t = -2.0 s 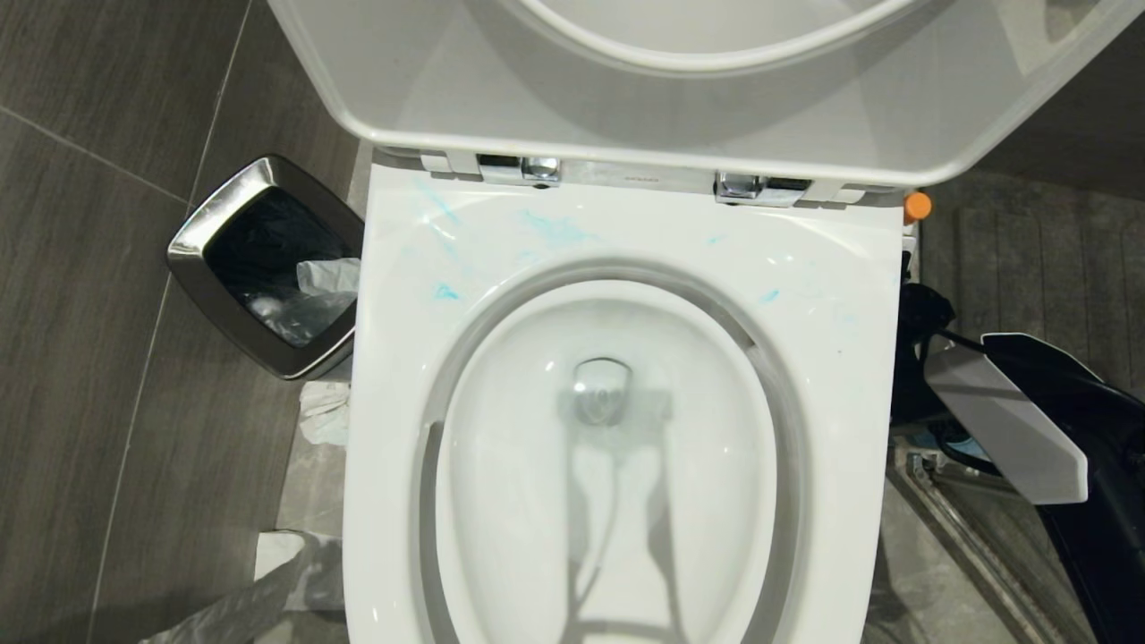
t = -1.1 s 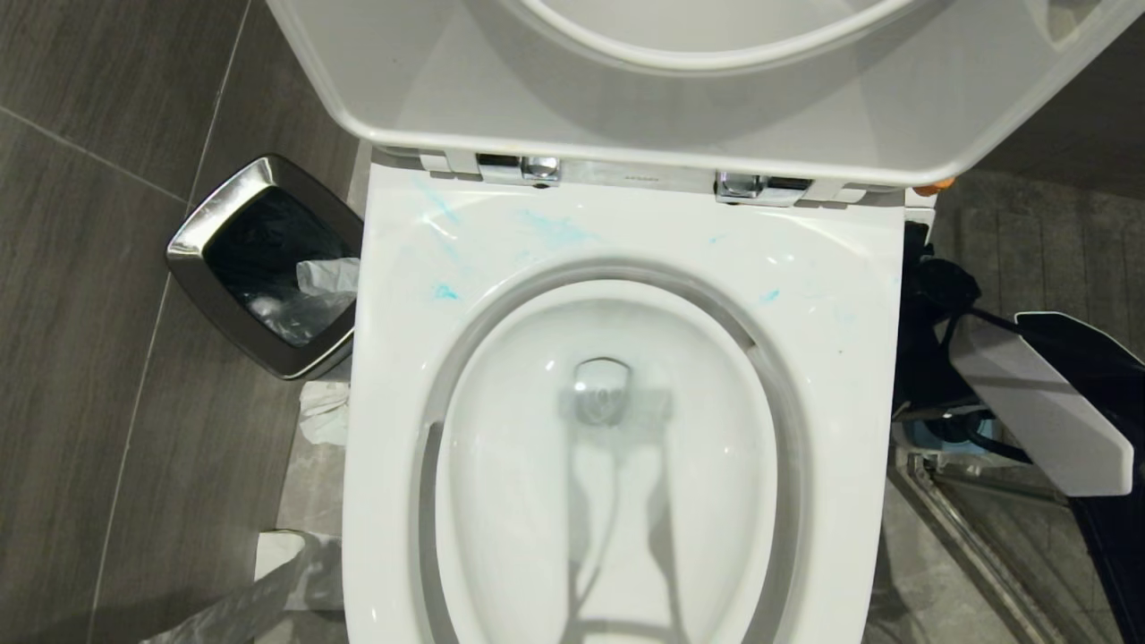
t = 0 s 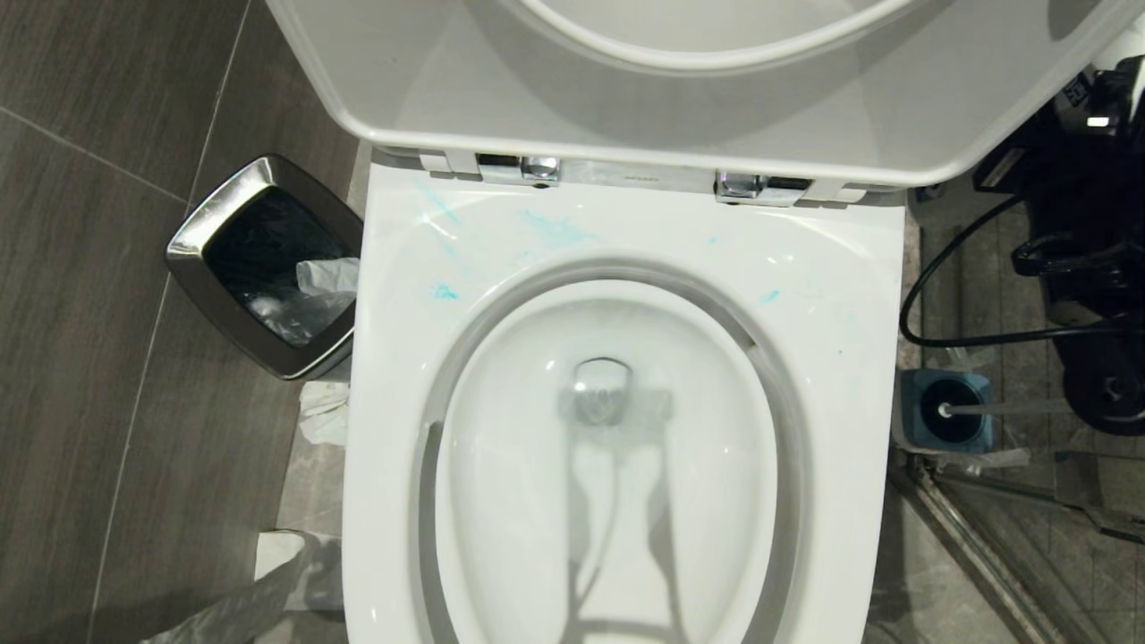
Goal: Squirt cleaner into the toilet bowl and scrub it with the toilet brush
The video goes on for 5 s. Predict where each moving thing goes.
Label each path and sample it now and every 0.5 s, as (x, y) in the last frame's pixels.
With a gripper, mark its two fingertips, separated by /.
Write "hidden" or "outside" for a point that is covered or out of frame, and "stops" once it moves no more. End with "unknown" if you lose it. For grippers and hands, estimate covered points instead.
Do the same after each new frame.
white cleaner bottle with orange cap: (1029, 122) (1086, 132) (1143, 143) hidden hidden hidden hidden hidden (1143, 327) (1132, 295) (1056, 229)
robot's right gripper: (1009, 96)/(1076, 99) outside outside outside outside outside outside outside outside outside (1041, 165)/(1125, 163)

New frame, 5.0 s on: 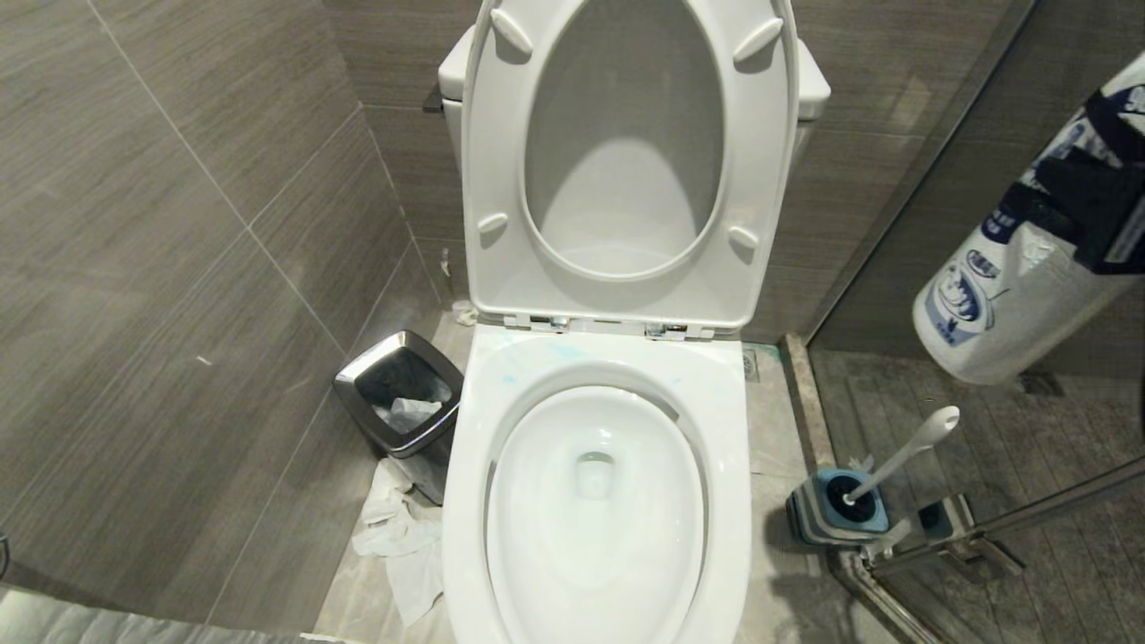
white cleaner bottle with orange cap: (1056, 229) (896, 207) (855, 240) (804, 258) (770, 245) (796, 257) (808, 259) (792, 234) (776, 209) stops
robot's right gripper: (1041, 165)/(1125, 163) (837, 197)/(909, 176) (792, 241)/(857, 208) (765, 284)/(813, 232) (747, 267)/(771, 205) (784, 291)/(786, 229) (799, 285)/(784, 226) (761, 253)/(736, 201) (726, 259)/(692, 218) stops

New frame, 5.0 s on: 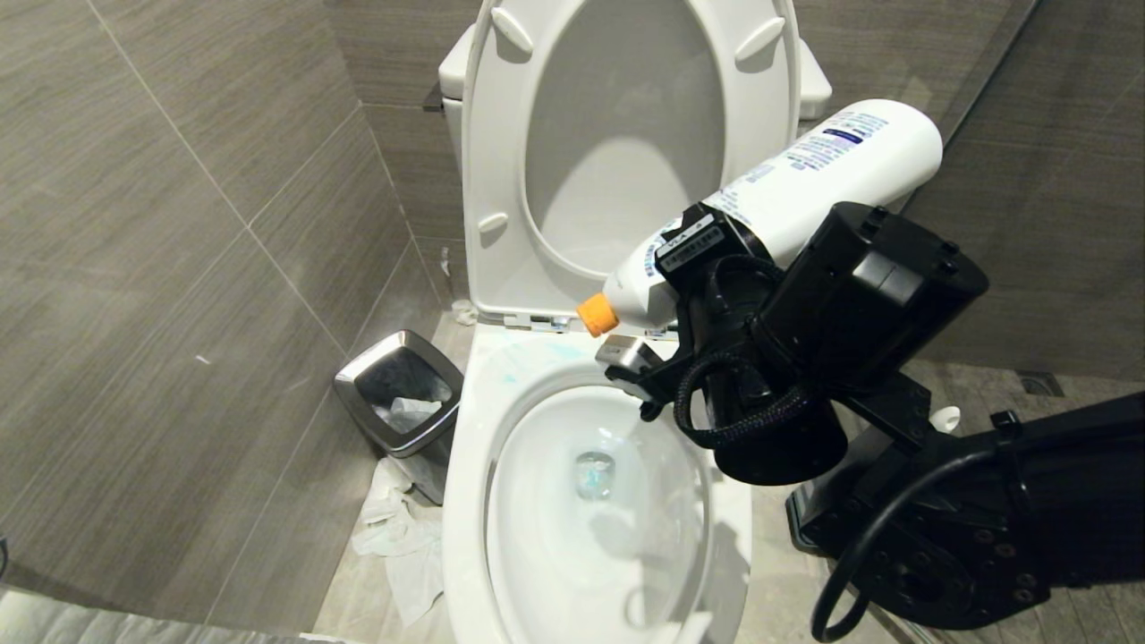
white cleaner bottle with orange cap: (778, 206) (765, 224) (760, 181) (890, 128) (1019, 76) (1140, 27) (1131, 27) (1072, 45) (1043, 87) (973, 166) (891, 233)
robot's right gripper: (724, 254)/(694, 210) (715, 253)/(698, 204) (731, 200)/(742, 136) (773, 127)/(808, 36) (857, 64)/outside outside outside outside (1033, 38)/(1099, 35) (940, 153)/(995, 148) (868, 216)/(913, 215)

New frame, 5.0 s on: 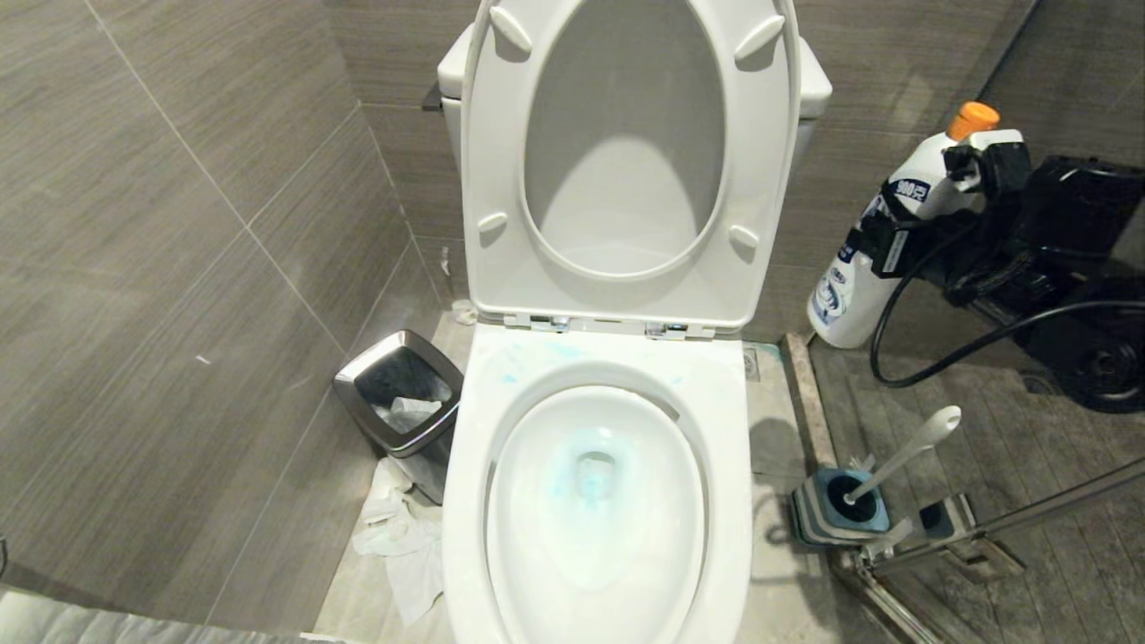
white cleaner bottle with orange cap: (891, 233) (839, 284) (810, 306) (804, 323) (803, 336) (800, 341) (796, 342) (783, 337) (783, 333) hidden hidden
robot's right gripper: (868, 216)/(913, 215) (820, 269)/(857, 268) (795, 289)/(827, 288) (788, 313)/(820, 312) (790, 320)/(821, 319) (788, 330)/(819, 329) (784, 328)/(816, 327) (770, 325)/(801, 321) (770, 321)/(801, 316) (769, 292)/(801, 287) (767, 284)/(799, 279)

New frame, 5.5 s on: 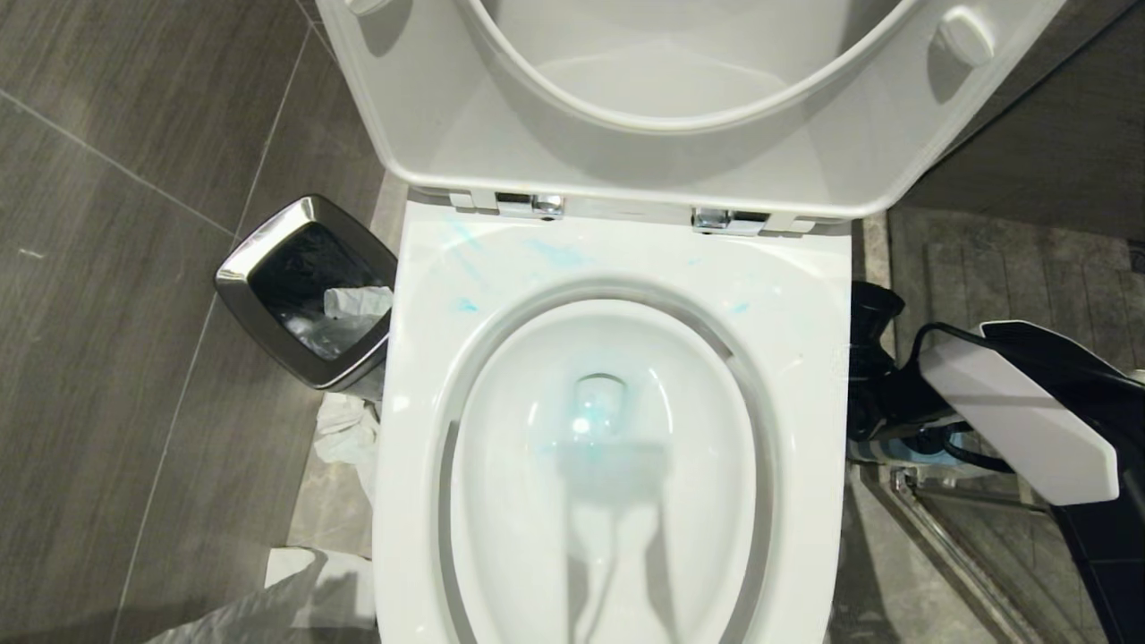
robot's right gripper: (763, 287)/(794, 282) (761, 292)/(792, 288) (758, 294)/(796, 288) (751, 306)/(805, 297) (758, 324)/(821, 313) (772, 328)/(843, 316) (790, 315)/(868, 305) (824, 301)/(913, 289) (908, 262)/(959, 254) (1051, 228)/(1054, 228) (1143, 224)/outside

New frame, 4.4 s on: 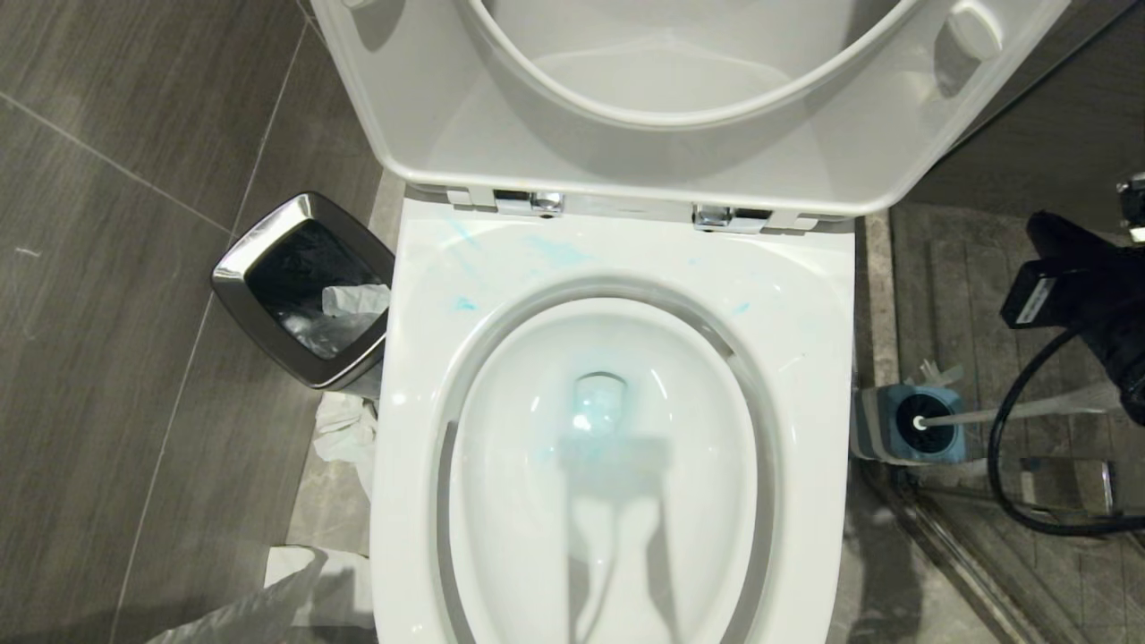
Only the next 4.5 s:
robot's right gripper: (1030, 224)/(1032, 223) (1135, 225)/(1138, 224) (1095, 295)/(1097, 295) (1136, 433)/(1138, 432) outside (1062, 633)/(1063, 632) (1057, 579)/(1059, 578) (1019, 551)/(1048, 544) (1012, 508)/(1082, 494) (1026, 492)/(1125, 484)

